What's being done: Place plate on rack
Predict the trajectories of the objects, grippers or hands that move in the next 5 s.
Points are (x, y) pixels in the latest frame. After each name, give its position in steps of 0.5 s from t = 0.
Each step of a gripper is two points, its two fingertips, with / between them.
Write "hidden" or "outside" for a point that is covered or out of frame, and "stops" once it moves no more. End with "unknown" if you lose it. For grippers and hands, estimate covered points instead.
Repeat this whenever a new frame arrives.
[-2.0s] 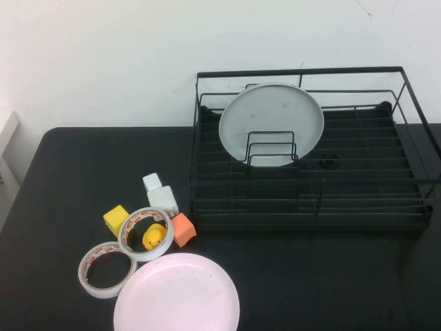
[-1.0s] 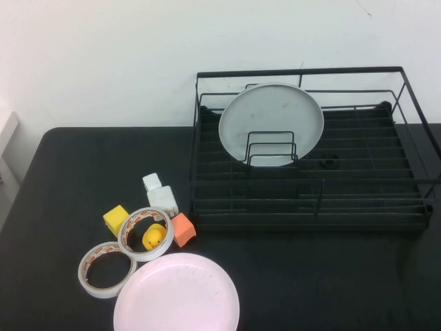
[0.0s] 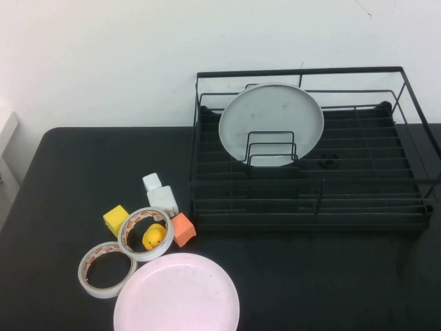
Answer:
pink plate: (176, 308) (176, 308) (176, 308) (176, 308) (176, 308) (177, 307) (178, 307) (183, 305) (192, 300) (231, 328) (231, 285)
robot's left gripper: outside outside outside (23, 237)/(24, 237) (72, 297)/(106, 296) (98, 312)/(129, 307) (115, 322)/(132, 318) (128, 311)/(130, 310) (141, 313)/(142, 313) (174, 328)/(175, 328) (176, 276)/(176, 276)

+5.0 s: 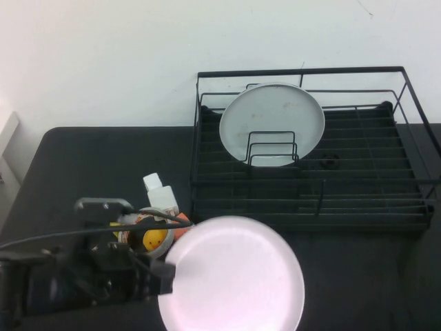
pink plate: (231, 285) (233, 249) (254, 259) (269, 280) (273, 249) (277, 219) (302, 172) (281, 123) (259, 75) (266, 89) (270, 98)
robot's left gripper: (176, 276)/(176, 276) (167, 226)/(167, 227) (185, 226)/(186, 226) (198, 237)/(198, 237) (202, 206)/(202, 206) (189, 196)/(210, 211) (61, 141)/(99, 144) outside (55, 284)/(55, 284) (63, 289)/(63, 289) (63, 289)/(63, 289)
robot's right gripper: outside outside (407, 216)/(433, 197) (335, 218)/(347, 190) (303, 264)/(312, 239) (296, 214)/(298, 204) (331, 153)/(333, 141) (298, 98)/(299, 89) (279, 67)/(281, 59) (281, 84)/(284, 76) (287, 89)/(289, 81)

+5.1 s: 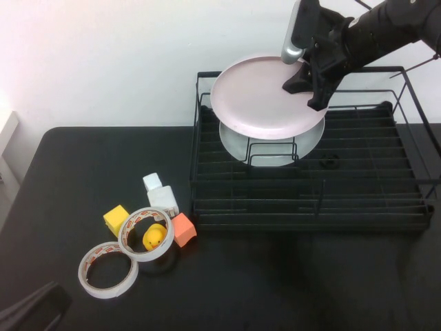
pink plate: (270, 98) (271, 114) (271, 136) (275, 138) stops
robot's left gripper: (63, 289)/(63, 289) (63, 289)/(63, 289) (66, 294)/(66, 294) (54, 287)/(54, 287) (53, 286)/(53, 286) outside stops
robot's right gripper: (287, 89)/(290, 81) (288, 106)/(290, 99) (285, 109)/(294, 89) (327, 5)/(328, 4) outside outside outside outside outside outside outside

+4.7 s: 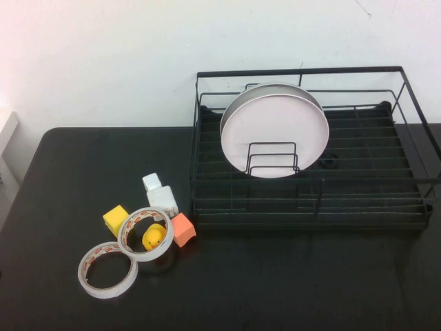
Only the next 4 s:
robot's left gripper: outside outside outside outside outside (31, 294)/(31, 294) outside outside unknown

